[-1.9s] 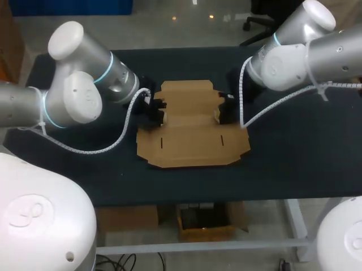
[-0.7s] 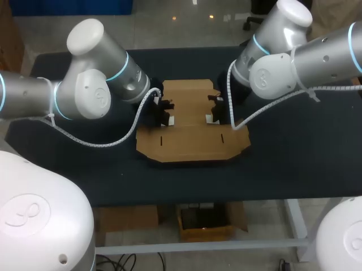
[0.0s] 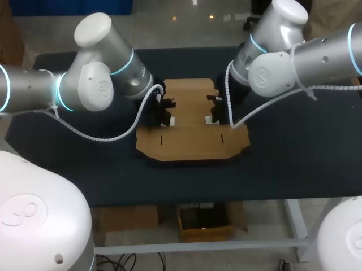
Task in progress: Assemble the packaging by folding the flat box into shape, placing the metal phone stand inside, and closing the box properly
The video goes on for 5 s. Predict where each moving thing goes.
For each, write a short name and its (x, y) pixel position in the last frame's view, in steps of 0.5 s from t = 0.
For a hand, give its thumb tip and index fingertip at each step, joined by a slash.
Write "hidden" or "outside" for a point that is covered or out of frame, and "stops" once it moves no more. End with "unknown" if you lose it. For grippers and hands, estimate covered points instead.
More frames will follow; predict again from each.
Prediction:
robot's left gripper: (167, 121) (165, 118) (158, 110) (149, 104) (140, 108) (133, 120) (128, 135) (128, 146) (129, 153) (125, 153) (125, 152)
robot's right gripper: (216, 119) (218, 115) (233, 109) (248, 100) (263, 101) (273, 106) (278, 118) (277, 131) (273, 138) (271, 145) (271, 146)

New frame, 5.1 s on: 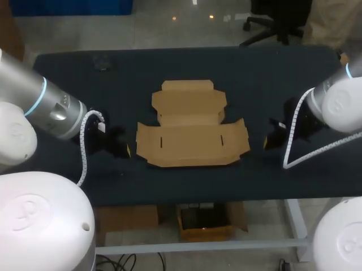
robot's left gripper: (125, 152) (128, 162) (129, 168) (134, 163) (138, 164) (140, 164) (143, 164) (146, 164) (148, 162) stops
robot's right gripper: (270, 145) (261, 149) (257, 153) (254, 158) (249, 160) (247, 159) (243, 158) (240, 157) (238, 156) (237, 158) (236, 155)

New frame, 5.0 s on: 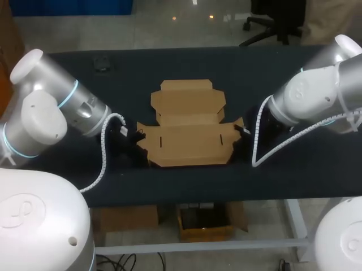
robot's left gripper: (146, 160) (151, 158) (157, 157) (161, 158) (163, 159) (166, 163) (166, 165) (166, 165) (163, 156) (153, 143) (142, 126)
robot's right gripper: (236, 155) (232, 152) (230, 153) (227, 154) (225, 157) (223, 159) (222, 161) (222, 162) (232, 153) (251, 144) (267, 123)

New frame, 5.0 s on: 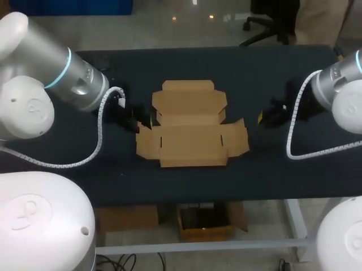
person's left hand: outside outside outside outside outside outside outside outside (339, 2)/(342, 5) (330, 3)/(333, 8) (312, 6)/(314, 10)
robot's left gripper: (142, 126) (129, 117) (122, 107) (123, 105) (123, 97) (120, 91) (121, 86) (120, 86) (118, 86) (115, 86) (115, 86)
robot's right gripper: (267, 123) (265, 105) (262, 99) (262, 98) (248, 96) (244, 100) (239, 101) (234, 103) (227, 101) (222, 101) (223, 98)

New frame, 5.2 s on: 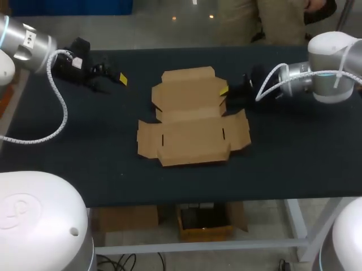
brown cardboard box: (193, 120) (193, 117) (192, 115) (190, 110) (188, 107) (187, 105) (186, 104) (185, 102) (184, 101) stops
person's left hand: (305, 7)/(307, 11) (227, 3)/(230, 7) (123, 22)/(126, 28) (94, 30)/(99, 36) (32, 47)/(37, 53) (2, 45)/(7, 51) outside outside outside outside outside
robot's left gripper: (114, 84) (115, 86) (117, 85) (122, 81) (129, 78) (139, 76) (152, 74) (161, 74) (165, 74) stops
robot's right gripper: (224, 95) (226, 91) (225, 88) (223, 81) (222, 78) (221, 77) (221, 76) stops

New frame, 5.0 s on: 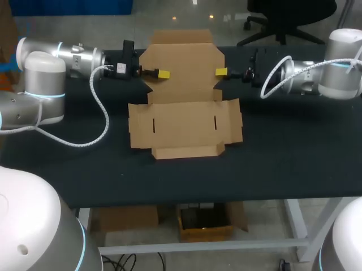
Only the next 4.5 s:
brown cardboard box: (184, 99) (186, 92) (191, 84) (196, 80) (197, 80) (198, 79) (200, 77) (202, 75) (204, 69) (205, 76)
robot's left gripper: (165, 73) (167, 67) (172, 58) (177, 56) (177, 56) (177, 56) (181, 54) (183, 53) (185, 51) (186, 56)
robot's right gripper: (220, 73) (233, 71) (249, 79) (255, 94) (254, 93) (244, 95) (245, 109) (241, 117) (247, 124) (249, 128)

